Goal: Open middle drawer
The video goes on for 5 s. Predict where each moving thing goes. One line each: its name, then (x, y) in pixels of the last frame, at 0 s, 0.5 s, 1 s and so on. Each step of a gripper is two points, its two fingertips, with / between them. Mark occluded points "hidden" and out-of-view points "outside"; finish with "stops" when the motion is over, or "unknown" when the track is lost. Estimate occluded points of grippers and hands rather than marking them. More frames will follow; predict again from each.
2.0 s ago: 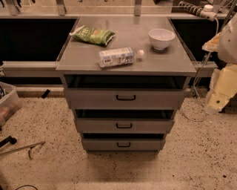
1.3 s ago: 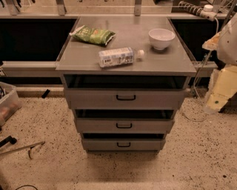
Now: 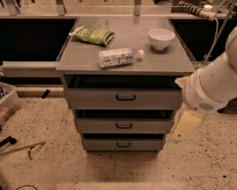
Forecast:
robot gripper: (176, 81)/(173, 141) (170, 105)/(164, 158) (167, 116)/(159, 163) (163, 122)/(154, 165) (157, 125)/(145, 165) (152, 126)/(138, 162) (151, 124)/(137, 159) (149, 119)/(135, 151) (149, 115)/(135, 146) (150, 114)/(136, 143) (150, 113)/(136, 141)

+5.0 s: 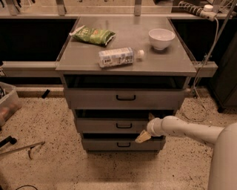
robot gripper: (150, 113)/(136, 141) (149, 113)/(135, 142) (149, 114)/(134, 142) (148, 121)/(136, 151) (147, 120)/(136, 151) (145, 115)/(135, 146) (141, 110)/(133, 141) (137, 112)/(131, 142) (136, 113)/(131, 143) (137, 115)/(132, 145) (138, 117)/(133, 148)

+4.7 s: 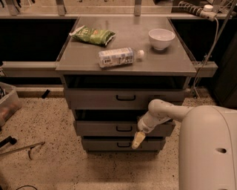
grey drawer with black handle: (124, 113) (124, 113) (124, 116) (124, 125) (124, 131) (124, 132) (124, 137) (125, 138) (125, 141) (125, 144) (125, 145)
robot gripper: (138, 117)/(133, 148) (138, 118)/(133, 149) (138, 122)/(133, 155) (140, 135)/(134, 170) (141, 143)/(134, 179) (141, 144)/(134, 181) (143, 149)/(136, 187) (145, 150)/(136, 187) (146, 155)/(136, 189) (150, 162)/(140, 189) (150, 163)/(142, 189)

